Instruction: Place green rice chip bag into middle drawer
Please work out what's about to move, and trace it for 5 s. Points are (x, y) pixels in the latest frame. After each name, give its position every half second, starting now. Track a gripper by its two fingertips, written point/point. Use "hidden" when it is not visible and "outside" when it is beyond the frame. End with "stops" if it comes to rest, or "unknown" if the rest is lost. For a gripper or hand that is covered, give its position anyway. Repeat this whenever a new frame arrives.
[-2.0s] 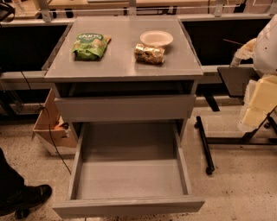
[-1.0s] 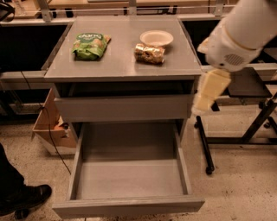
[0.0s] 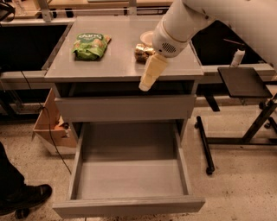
green rice chip bag: (90, 47) (90, 47) (90, 47) (90, 47) (90, 47) (90, 47) (90, 46) (91, 43) (92, 42) (92, 40) (93, 37)
robot gripper: (144, 88)/(156, 39) (140, 85)/(154, 37) (124, 76)/(141, 33) (105, 66)/(123, 29) (92, 63)/(109, 31) (84, 61)/(100, 33) (81, 59)/(96, 34) (85, 54)/(94, 38) (89, 48)/(94, 39) (92, 43)/(95, 37) (95, 40)/(99, 34)

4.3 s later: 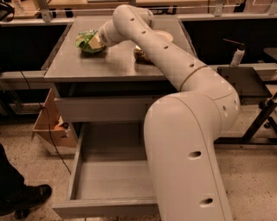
green rice chip bag: (91, 41) (93, 38) (94, 35) (95, 34) (92, 41) (87, 44) (84, 59) (86, 84) (95, 109) (100, 123) (107, 133)
robot gripper: (90, 44)/(94, 38) (94, 41)/(97, 35) (97, 38)/(101, 32) (101, 37)/(105, 30) (103, 44)/(108, 35) (98, 47)/(104, 38) (97, 61)/(102, 52) (101, 87)/(106, 76) (112, 114)/(116, 102) (118, 130)/(121, 118) (124, 140)/(126, 128)

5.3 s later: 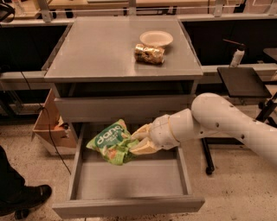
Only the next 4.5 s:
green rice chip bag: (113, 143) (125, 151) (133, 159) (136, 163) (136, 164) (136, 163) (137, 167) (138, 171) stops
robot gripper: (130, 150)/(132, 138) (141, 159)/(142, 146) (147, 167)/(148, 155) (149, 170)/(150, 159) (149, 171)/(149, 160) (148, 170)/(148, 159) (150, 176)/(148, 151) (155, 183)/(150, 141) (164, 181)/(159, 132) (172, 180)/(165, 126)

